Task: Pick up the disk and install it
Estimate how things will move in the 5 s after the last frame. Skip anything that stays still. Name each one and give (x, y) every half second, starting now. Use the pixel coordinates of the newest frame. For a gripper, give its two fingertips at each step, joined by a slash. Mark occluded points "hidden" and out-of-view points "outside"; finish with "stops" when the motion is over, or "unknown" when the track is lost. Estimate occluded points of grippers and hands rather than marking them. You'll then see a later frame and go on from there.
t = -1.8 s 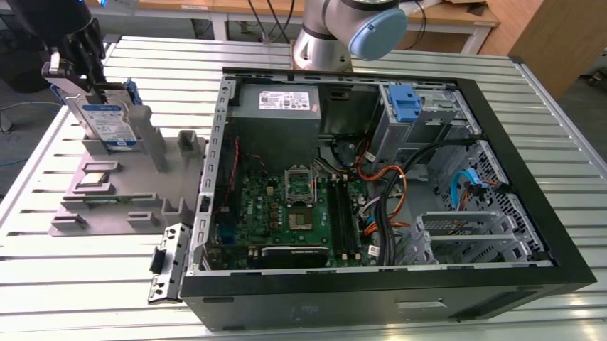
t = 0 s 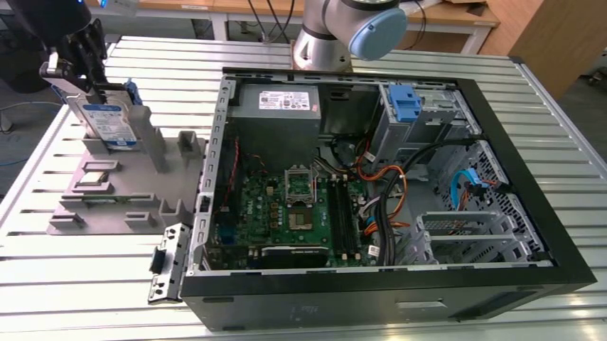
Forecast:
hard disk in blue caddy: (104, 117) (104, 116) (103, 116) (104, 115) (104, 114) (104, 113) (103, 112) (102, 111) (99, 105) stops
gripper: (105, 95)/(100, 106) (105, 94)/(99, 105) (104, 94)/(99, 104) (104, 93)/(99, 104) (104, 93)/(99, 104) (104, 94)/(98, 105) (103, 94)/(98, 105) (101, 90)/(96, 101) (97, 82)/(91, 93) (95, 77)/(89, 89) (95, 77)/(88, 88)

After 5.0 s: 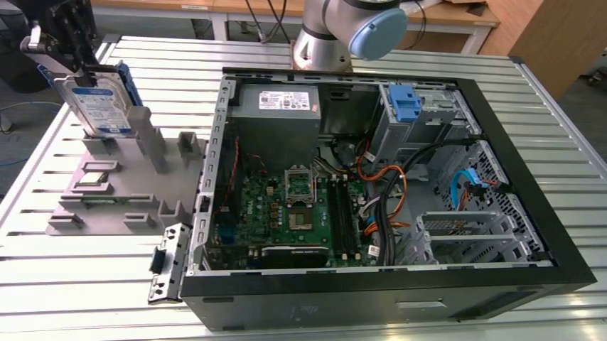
hard disk in blue caddy: (97, 101) (96, 99) (95, 98) (92, 92) (89, 86) (87, 82) (85, 80) stops
gripper: (95, 77)/(88, 88) (95, 77)/(88, 88) (93, 74)/(86, 85) (89, 67)/(82, 78) (85, 59)/(78, 70) (82, 55)/(76, 66) (80, 51)/(73, 63) stops

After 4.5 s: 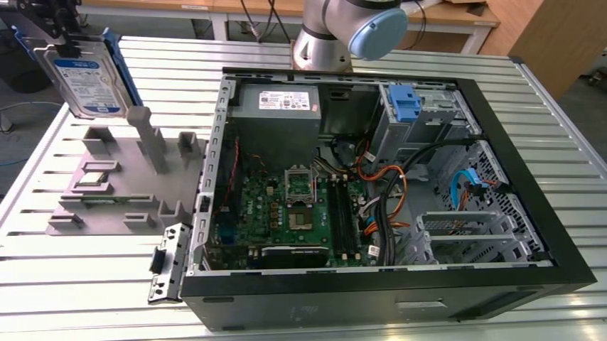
hard disk in blue caddy: (83, 77) (83, 76) (83, 75) (83, 73) (82, 73) (82, 71) (81, 68) (80, 66) (80, 65) stops
gripper: (79, 49)/(72, 60) (79, 49)/(72, 60) (78, 47)/(71, 58) (78, 45)/(71, 56) (78, 45)/(71, 56) (77, 43)/(70, 54) (75, 40)/(68, 51) (73, 36)/(66, 47) (73, 35)/(65, 46) stops

